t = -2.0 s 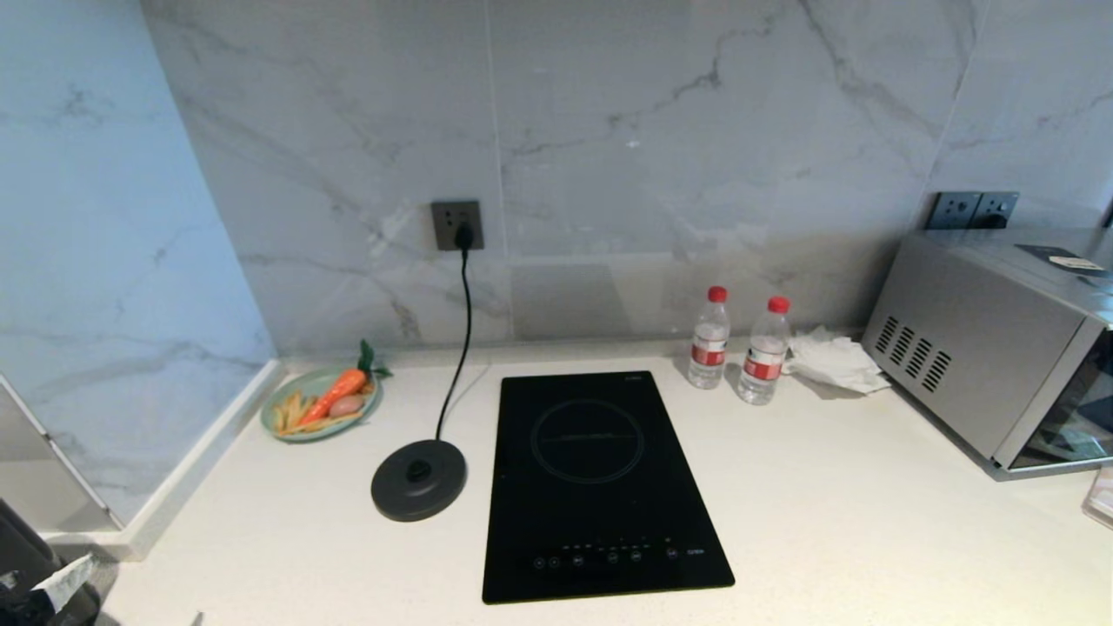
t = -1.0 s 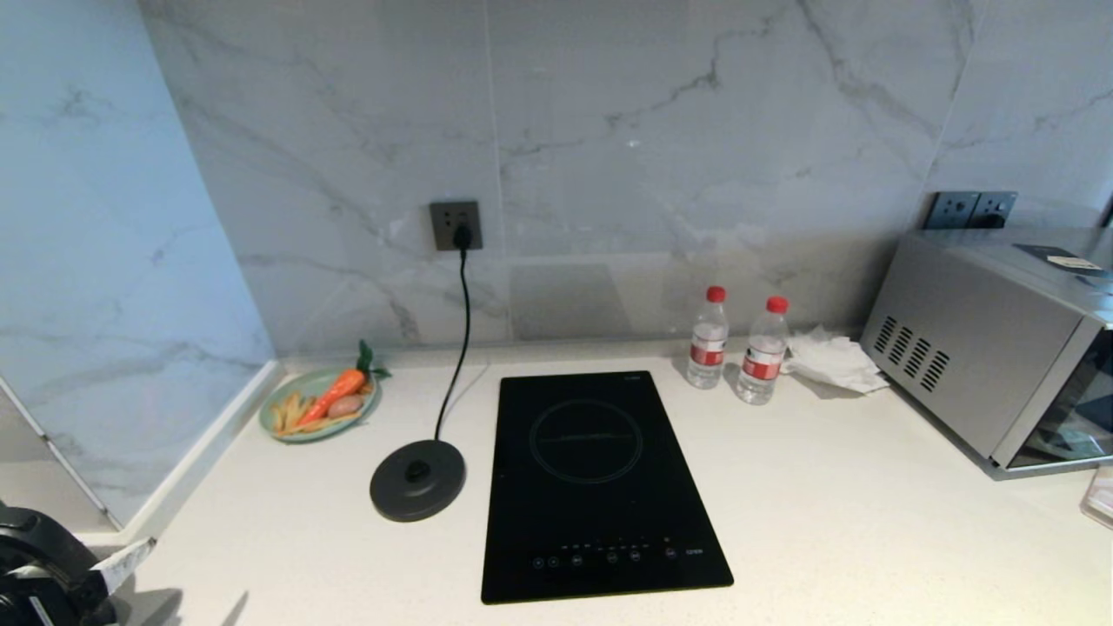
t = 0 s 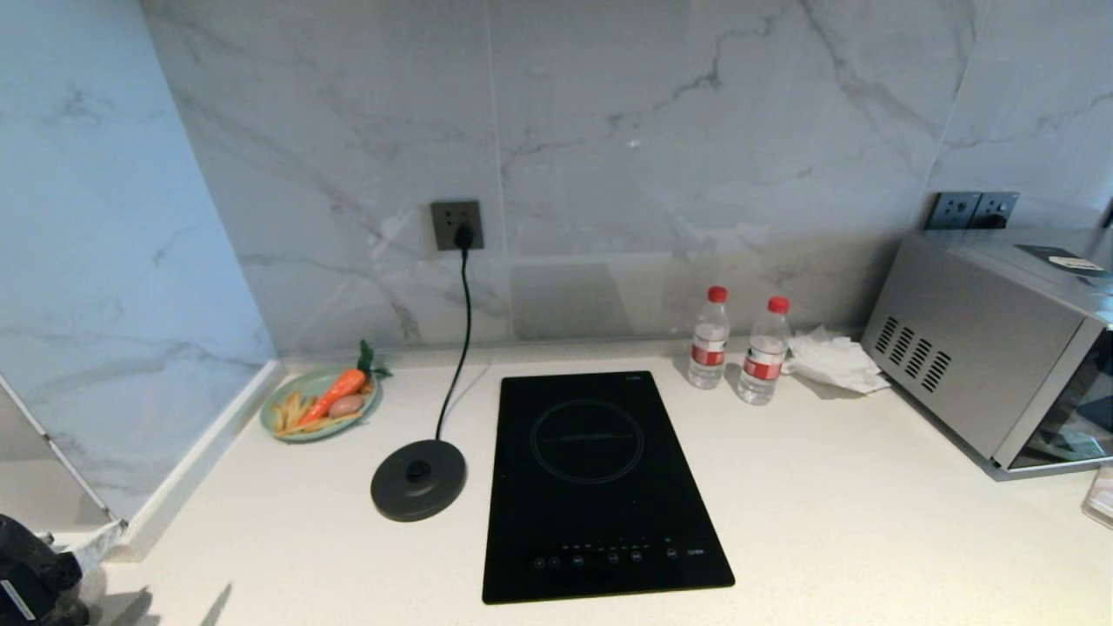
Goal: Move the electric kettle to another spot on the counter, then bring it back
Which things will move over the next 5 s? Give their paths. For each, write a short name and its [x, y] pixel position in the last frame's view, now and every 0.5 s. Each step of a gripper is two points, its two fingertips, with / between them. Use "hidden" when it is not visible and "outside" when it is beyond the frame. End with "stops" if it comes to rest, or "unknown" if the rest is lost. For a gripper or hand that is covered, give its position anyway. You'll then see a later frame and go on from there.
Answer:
robot's left gripper: [53, 531]/[130, 513] [17, 529]/[99, 506] outside/[71, 519] outside/[51, 526] [33, 533]/[106, 516] [36, 543]/[109, 526] [28, 565]/[102, 547] [12, 558]/[91, 541] stops

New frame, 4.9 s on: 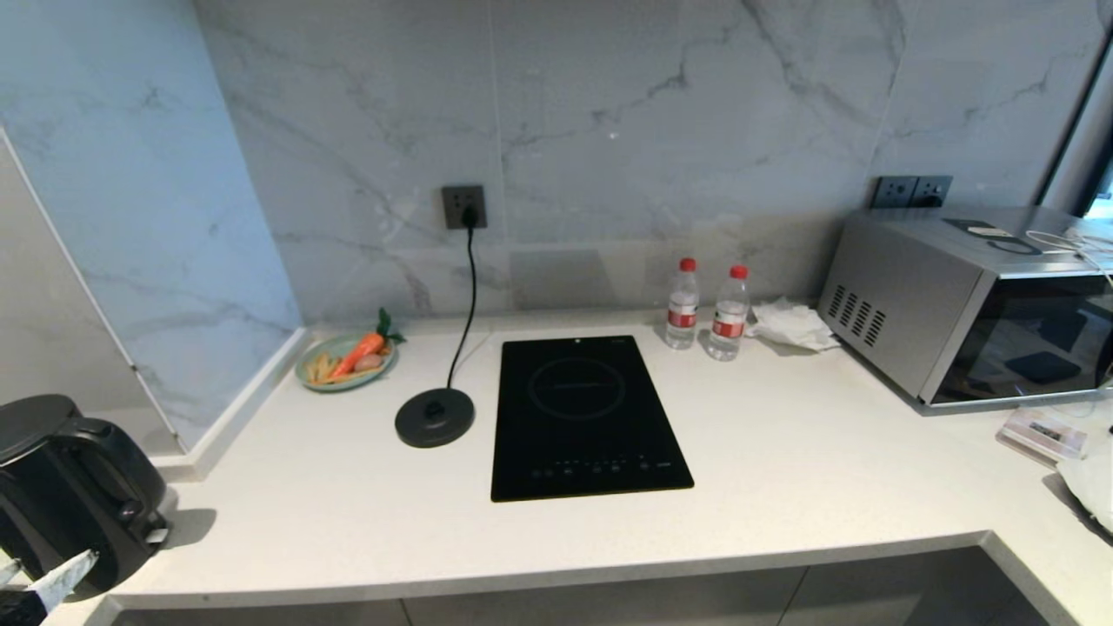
robot's left gripper: [17, 559]/[97, 545] [16, 560]/[99, 549] [32, 541]/[116, 533] outside/[65, 491] outside [25, 376]/[90, 360] outside/[105, 552] outside outside/[59, 612] outside outside

